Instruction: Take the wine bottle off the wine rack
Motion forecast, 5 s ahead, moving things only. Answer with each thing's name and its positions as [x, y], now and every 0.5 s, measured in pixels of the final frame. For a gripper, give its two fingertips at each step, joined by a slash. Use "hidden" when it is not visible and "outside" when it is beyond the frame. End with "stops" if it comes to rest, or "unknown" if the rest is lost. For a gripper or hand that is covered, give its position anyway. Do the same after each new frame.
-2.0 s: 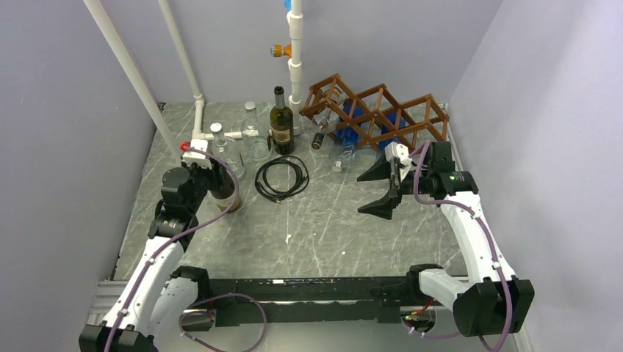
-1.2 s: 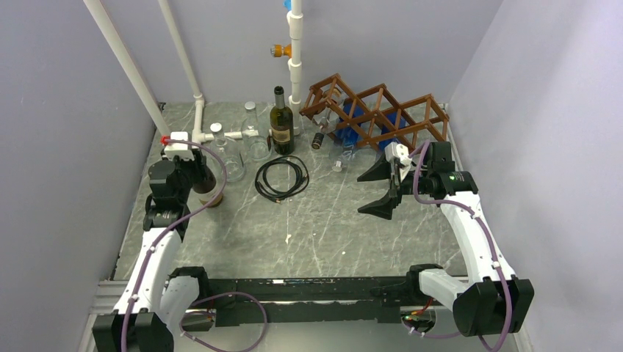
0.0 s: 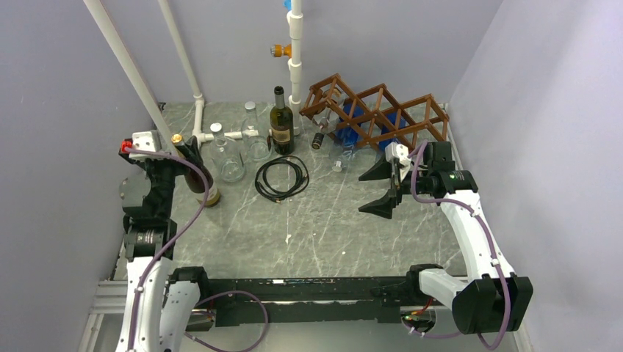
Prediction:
robot's left gripper: [158, 140]/[193, 136] [184, 143]/[214, 144] [214, 149]/[237, 154] [260, 161]/[281, 170] [280, 158]/[302, 164] [289, 146]/[312, 147] [299, 143]/[319, 143] [305, 140]/[324, 139] [314, 136]/[329, 135] stops

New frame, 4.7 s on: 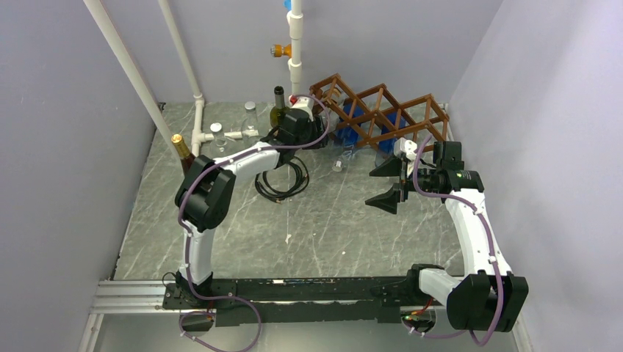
clear square bottle with black and gold cap: [328, 116] [328, 116] [328, 116] [326, 117] [322, 125] [318, 130] [315, 133] [314, 135] stops
robot's left gripper: [315, 139]/[329, 138] [317, 133]/[329, 133] [320, 136]/[327, 136] [317, 140]/[325, 140] [310, 148]/[317, 149] [305, 153]/[313, 154] [302, 156]/[310, 157] [300, 159]/[307, 161] stops
robot's right gripper: [366, 201]/[370, 174] [366, 201]/[370, 174] [366, 201]/[370, 174] [366, 201]/[370, 174] [366, 200]/[370, 173] [366, 200]/[370, 173] [366, 200]/[370, 173] [366, 200]/[370, 173] [360, 199]/[364, 175] [326, 158]/[344, 149] [330, 155]/[338, 128]

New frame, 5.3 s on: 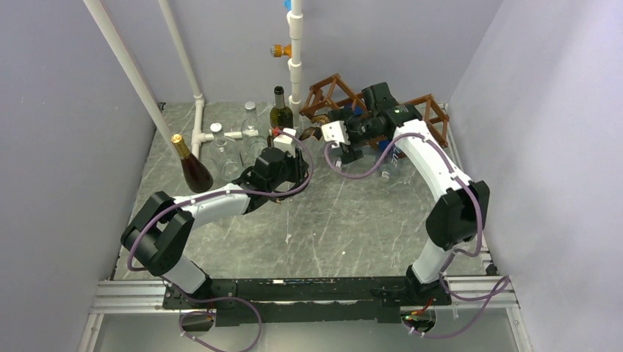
clear square bottle with black and gold cap: [311, 139] [311, 138] [310, 138] [310, 138] [308, 141] [304, 148] [302, 160] [304, 179] [309, 196] [314, 209] [319, 214]
robot's left gripper: [301, 163]/[308, 165] [301, 163]/[309, 165] [302, 163]/[309, 165] [302, 163]/[309, 164] [299, 164]/[306, 165] [289, 170]/[296, 172] [283, 178]/[291, 180] [282, 202]/[289, 203] [288, 218]/[294, 218] [292, 220]/[304, 223] [298, 201]/[311, 209]
robot's right gripper: [337, 155]/[329, 126] [331, 147]/[318, 122] [324, 150]/[310, 127] [318, 149]/[306, 131] [315, 150]/[304, 135] [306, 156]/[294, 140] [303, 164]/[290, 148] [307, 193]/[295, 175] [315, 215]/[305, 195] [320, 228]/[311, 209] [318, 235]/[310, 214]

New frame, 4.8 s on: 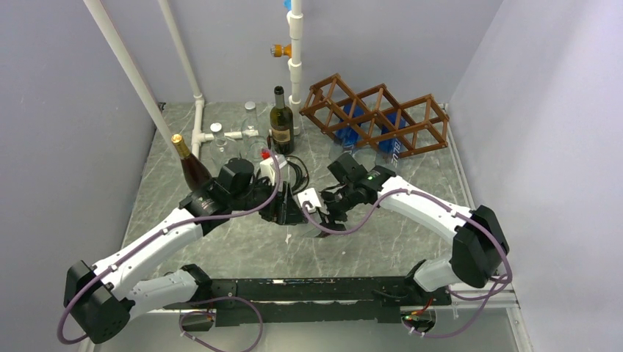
clear square bottle with black and gold cap: [316, 214] [322, 214] [325, 213] [327, 209] [328, 207] [330, 206] [330, 206] [330, 206] [330, 207] [329, 209] [319, 216]
robot's left gripper: [293, 213]/[307, 218] [302, 193]/[313, 204] [309, 178]/[319, 194] [308, 167]/[320, 186] [300, 158]/[315, 175] [297, 169]/[310, 195] [314, 179]/[325, 209] [324, 181]/[332, 204] [327, 184]/[333, 203] [330, 191]/[332, 199] [321, 192]/[324, 200]
robot's right gripper: [320, 236]/[312, 216] [321, 234]/[314, 214] [325, 229]/[321, 209] [326, 226]/[323, 206] [329, 224]/[326, 204] [330, 223]/[328, 203] [331, 222]/[328, 202] [331, 222]/[328, 202] [331, 222]/[328, 202] [332, 224]/[329, 204] [333, 225]/[327, 196]

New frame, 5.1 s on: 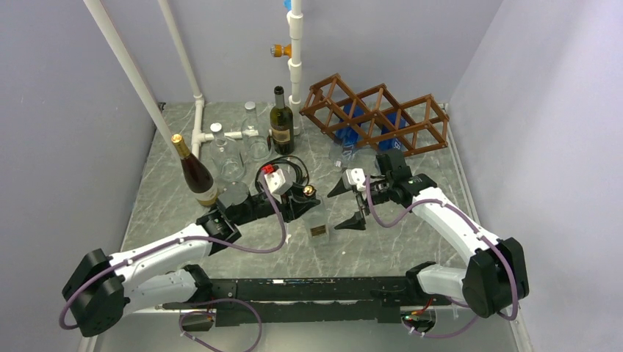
clear square bottle with black and gold cap: [314, 219] [297, 213] [268, 196] [239, 183] [234, 179] stops
robot's left gripper: [316, 192]/[320, 200] [297, 188]/[302, 195] [263, 170]/[271, 174] [229, 155]/[238, 156] [223, 150]/[231, 151] [220, 148]/[232, 149] [205, 136]/[238, 137] [212, 136]/[244, 141] [231, 142]/[259, 150] [259, 152]/[282, 160] [287, 160]/[310, 170]
robot's right gripper: [335, 227]/[328, 197] [338, 229]/[330, 198] [338, 227]/[332, 197] [338, 226]/[332, 196] [339, 225]/[333, 195] [339, 225]/[333, 195] [340, 224]/[334, 194] [341, 223]/[336, 193] [341, 211]/[341, 183] [351, 183]/[363, 164] [372, 161]/[397, 157]

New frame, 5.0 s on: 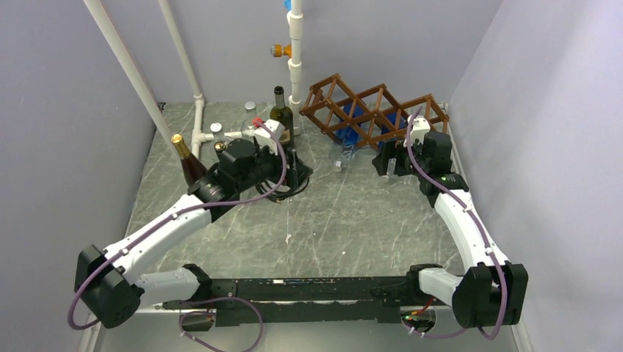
robot's left gripper: [288, 160]/[311, 170] [308, 155]/[332, 163] [320, 146]/[344, 155] [316, 141]/[339, 147] [318, 140]/[340, 145] [324, 143]/[345, 148] [330, 143]/[349, 146] [332, 145]/[351, 147] [333, 146]/[351, 148] [335, 146]/[348, 147] [332, 150]/[345, 151]
robot's right gripper: [374, 161]/[399, 157] [389, 165]/[415, 166] stops

